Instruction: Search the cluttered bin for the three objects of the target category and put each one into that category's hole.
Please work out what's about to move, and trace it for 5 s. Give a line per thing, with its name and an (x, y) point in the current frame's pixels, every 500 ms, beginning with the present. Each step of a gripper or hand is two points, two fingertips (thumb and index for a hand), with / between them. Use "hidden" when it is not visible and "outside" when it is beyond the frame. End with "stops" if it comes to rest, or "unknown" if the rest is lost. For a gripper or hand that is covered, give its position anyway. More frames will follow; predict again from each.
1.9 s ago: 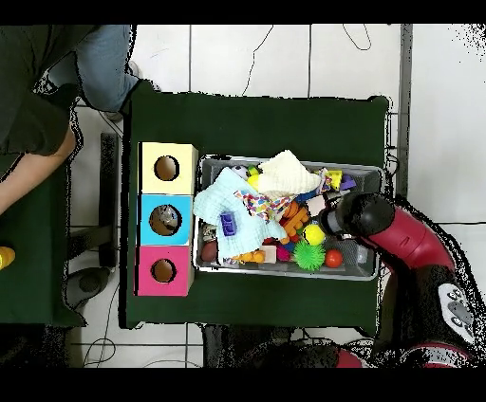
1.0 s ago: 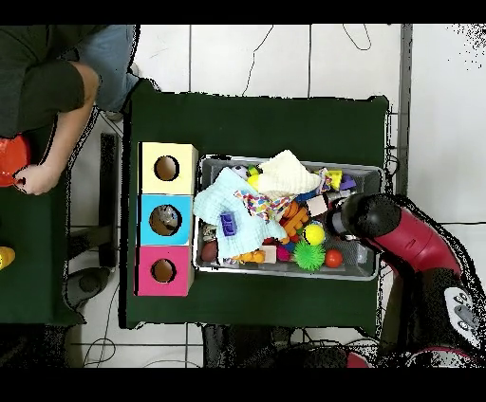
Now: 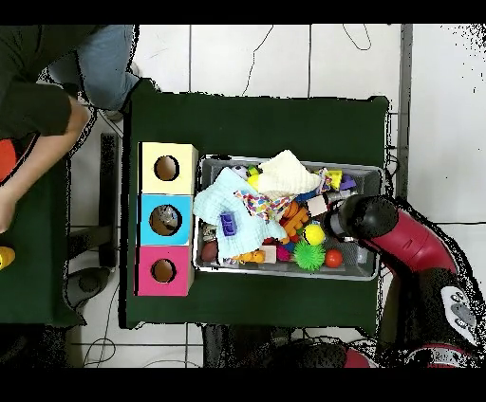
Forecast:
human hand: (0, 223)/(1, 233) outside outside outside outside outside outside outside outside (0, 225)/(2, 235) (0, 208)/(0, 217)
gripper: (337, 217)/(342, 231) (333, 222)/(338, 235) (331, 224)/(336, 237) (329, 224)/(334, 237) (325, 227)/(330, 240) (324, 226)/(329, 239) (327, 225)/(332, 238) (329, 227)/(334, 239) (328, 226)/(333, 239) (326, 225)/(330, 238) (323, 224)/(328, 236)

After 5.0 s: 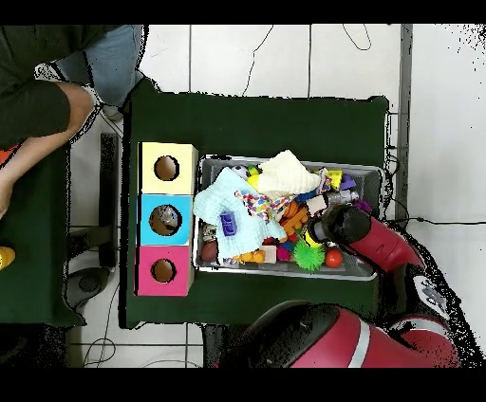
small grey spotted toy: hidden (310, 231) (308, 231) (308, 231) (308, 231) (308, 231) (308, 231) (308, 231) (305, 228) (297, 223) (287, 213)
yellow ball: (314, 237) (314, 240) (318, 240) (318, 240) (328, 238) (347, 245) (353, 242) stops
human hand: (0, 211)/(0, 220) (0, 178)/(3, 193) (3, 173)/(5, 190) (0, 177)/(1, 190) outside outside (0, 110)/(2, 120) (0, 110)/(2, 120) outside outside outside
gripper: (323, 224)/(328, 237) (325, 226)/(327, 231) (326, 225)/(326, 227) (325, 225)/(326, 227) (327, 225)/(327, 226) (330, 223)/(330, 225) (332, 223)/(332, 225) (333, 225)/(333, 227) (329, 227)/(330, 228) (322, 219)/(322, 221) (317, 202)/(318, 204)

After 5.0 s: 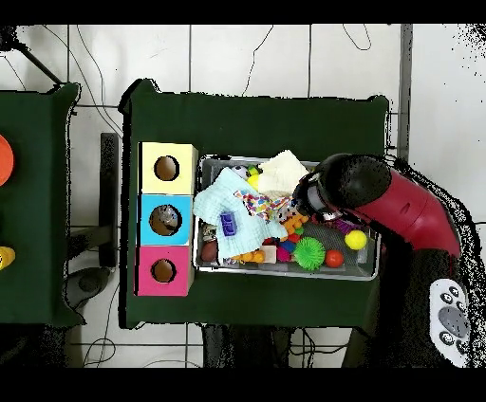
small grey spotted toy: (287, 213) (280, 203) (270, 197) (259, 191) (249, 190) (242, 188) (230, 183) (214, 174) (202, 170) (190, 169) (181, 170)
gripper: (317, 202)/(318, 204) (313, 194)/(313, 196) (303, 185)/(304, 187) (291, 177)/(292, 179) (282, 179)/(283, 181) (274, 178)/(275, 180) (265, 175)/(266, 177) (254, 166)/(255, 168) (241, 161)/(241, 162) (226, 159)/(227, 161) (218, 162)/(218, 164)

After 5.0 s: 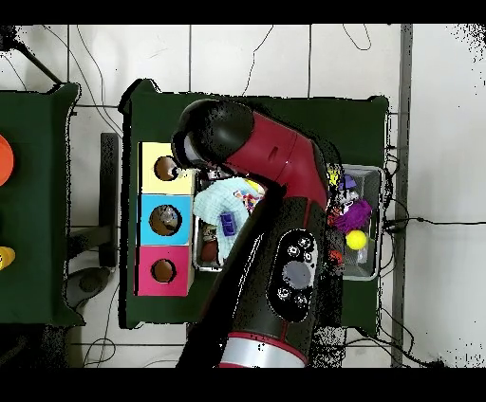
small grey spotted toy: (180, 170) (172, 172) (164, 174) (162, 186) (163, 198) (166, 202) (169, 205) (169, 205) (170, 209) (169, 215) (166, 219)
gripper: (217, 163)/(217, 165) (207, 168)/(207, 169) (198, 169)/(199, 171) (198, 183)/(199, 185) (198, 196)/(199, 198) (201, 193)/(202, 195) (205, 185)/(205, 187) (201, 185)/(202, 187) (200, 191)/(200, 193) (199, 201)/(199, 203) (193, 209)/(193, 210)

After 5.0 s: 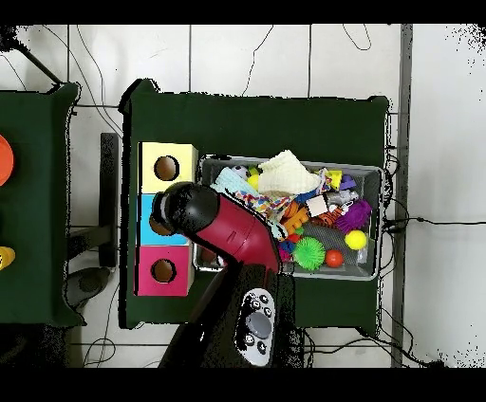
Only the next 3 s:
gripper: (192, 210)/(192, 212) (188, 210)/(188, 212) (187, 203)/(188, 219) (187, 203)/(188, 219) (195, 203)/(197, 219) (267, 184)/(271, 200) (347, 165)/(355, 182)

